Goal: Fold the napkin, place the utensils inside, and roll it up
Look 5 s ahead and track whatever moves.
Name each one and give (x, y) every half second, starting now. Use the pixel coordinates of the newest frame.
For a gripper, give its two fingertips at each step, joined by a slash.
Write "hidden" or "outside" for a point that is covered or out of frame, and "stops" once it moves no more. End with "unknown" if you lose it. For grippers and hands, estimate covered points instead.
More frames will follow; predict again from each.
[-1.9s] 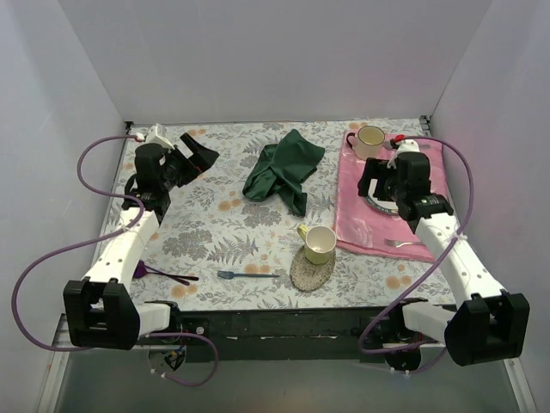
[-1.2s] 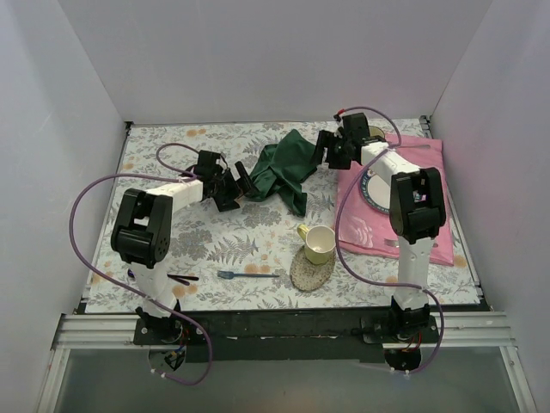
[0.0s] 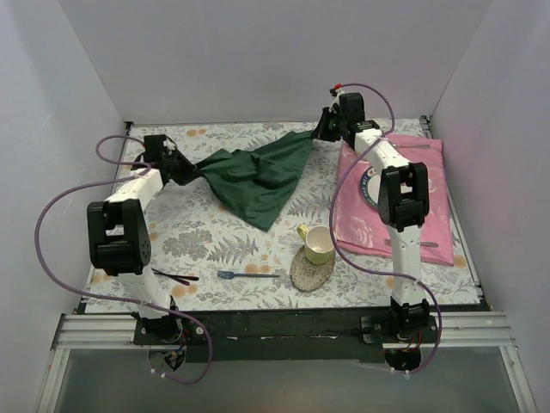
dark green napkin: (258, 176) (255, 179) (255, 179) (255, 179) (257, 177) (258, 176) (258, 174) (252, 148) (210, 114) (216, 106) (242, 107)
robot's left gripper: (202, 174)/(203, 172) (179, 203)/(194, 180) (184, 179)/(198, 163) (200, 178)/(211, 166) (206, 176)/(216, 166) (209, 170)/(214, 164) (211, 161)/(212, 159) (200, 101)/(200, 99) (132, 42)/(132, 40) (127, 11)/(127, 9) (169, 14)/(169, 13)
robot's right gripper: (313, 136)/(313, 136) (310, 126)/(327, 127) (268, 176)/(284, 166) (266, 221)/(275, 210) (276, 235)/(283, 225) (279, 226)/(280, 226) (281, 223)/(281, 223) (292, 161)/(292, 161) (259, 123)/(259, 123) (287, 74)/(287, 74) (310, 56)/(310, 56)

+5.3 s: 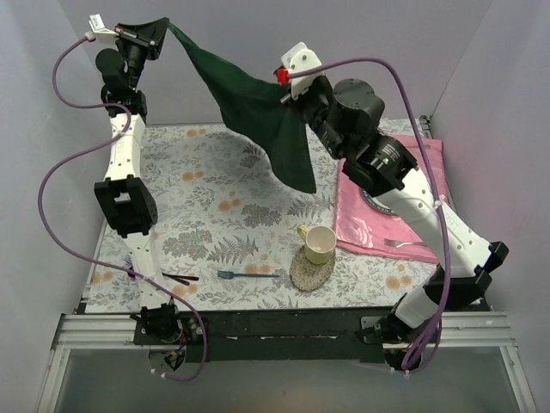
dark green napkin: (256, 108) (222, 149) (223, 187) (225, 187) (223, 187) (222, 187) (222, 187) (222, 187) (223, 187) (232, 188) (239, 190)
robot's left gripper: (164, 18)/(164, 17) (119, 125)/(119, 123) (144, 188)/(153, 172) (161, 168)/(180, 151) (199, 181)/(212, 171) (219, 197)/(233, 188) (223, 192)/(238, 181) (222, 186)/(241, 173) (217, 179)/(237, 165) (198, 176)/(215, 159) (207, 194)/(213, 188)
robot's right gripper: (294, 79)/(294, 79) (223, 219)/(223, 219) (225, 238)/(234, 227) (306, 158)/(318, 159) (306, 172)/(313, 172) (317, 169)/(317, 169) (310, 162)/(321, 161) (309, 169)/(314, 168) (309, 167)/(309, 167) (328, 159)/(328, 158) (283, 172)/(295, 166)

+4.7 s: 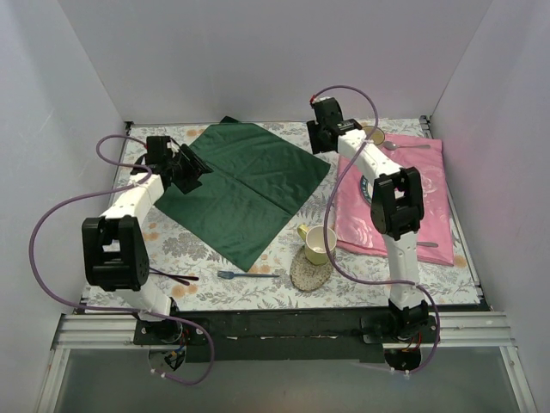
dark green napkin: (238, 189) (239, 191) (239, 194) (237, 200) (234, 202) (232, 202) (232, 202) (232, 202) (234, 202) (243, 199) (252, 196)
blue fork: (247, 275) (248, 277) (249, 281) (250, 286) stops
robot's left gripper: (201, 183)/(212, 170) (205, 205)/(208, 202) (204, 224)/(205, 222) (203, 234)/(204, 233) (172, 211)/(187, 191) (132, 229)/(143, 216) (129, 223)/(137, 214) (132, 220)/(136, 216) (137, 214)/(139, 213) (186, 169)/(187, 168) (256, 166)/(257, 166)
robot's right gripper: (317, 150)/(330, 147) (253, 201)/(258, 197) (256, 234)/(256, 234) (262, 242)/(263, 241) (252, 237)/(259, 230) (259, 235)/(266, 225) (263, 231)/(271, 222) (263, 231)/(271, 222) (265, 229)/(272, 221) (291, 204)/(301, 199) (306, 195)/(316, 191)

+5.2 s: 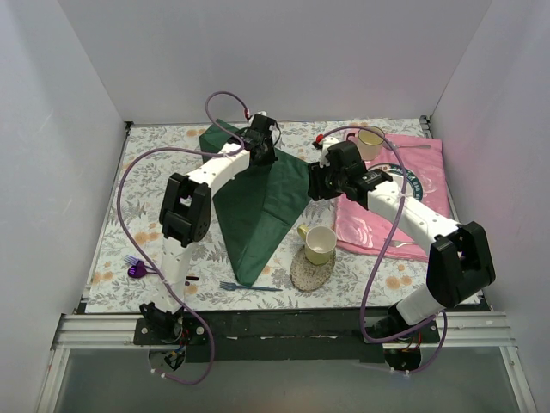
robot's left gripper: (269, 161)/(271, 161) (289, 156)/(290, 156) (301, 163)/(303, 163) (308, 164)/(310, 164) (312, 168)/(313, 168) (313, 171)/(315, 171) stops
robot's right gripper: (309, 193)/(319, 189) (316, 189)/(326, 187) (318, 190)/(329, 188) (321, 190)/(331, 188) stops

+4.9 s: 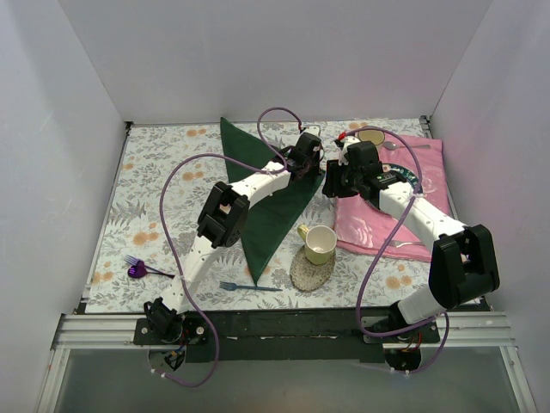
dark green napkin: (266, 194) (266, 194) (266, 194) (266, 194) (266, 194) (266, 194) (266, 194) (264, 194) (251, 194) (237, 193) (238, 192)
robot's left gripper: (316, 170)/(317, 170) (318, 170)/(320, 170) (282, 163)/(293, 160) (237, 176)/(238, 174) (237, 162)/(238, 161) (237, 161)/(238, 160) (235, 160)/(236, 159) (233, 163)/(234, 161) (209, 171)/(209, 169) (187, 177)/(189, 175) (173, 159)/(180, 150)
robot's right gripper: (323, 190)/(334, 189) (323, 190)/(334, 189) (321, 180)/(331, 180) (264, 200)/(272, 196) (248, 239)/(248, 239) (249, 261)/(249, 261) (250, 264)/(251, 263) (257, 276)/(258, 275) (265, 275)/(266, 274) (275, 261)/(276, 259) (255, 243)/(258, 239)

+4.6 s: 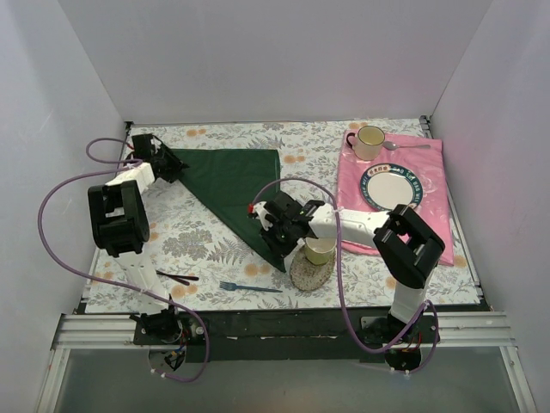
blue fork: (250, 287) (250, 287) (250, 287) (244, 270) (237, 248) (222, 200) (219, 200) (218, 202) stops
robot's left gripper: (183, 173)/(188, 166) (173, 163)/(181, 154) (166, 177)/(179, 160) (162, 181)/(176, 162) (156, 180)/(169, 157) (165, 180)/(182, 158) stops
robot's right gripper: (274, 258)/(275, 256) (257, 253)/(264, 245) (256, 301)/(258, 282) (256, 288)/(257, 284) (240, 248)/(240, 248) (221, 191)/(221, 191) (215, 200)/(215, 200) stops

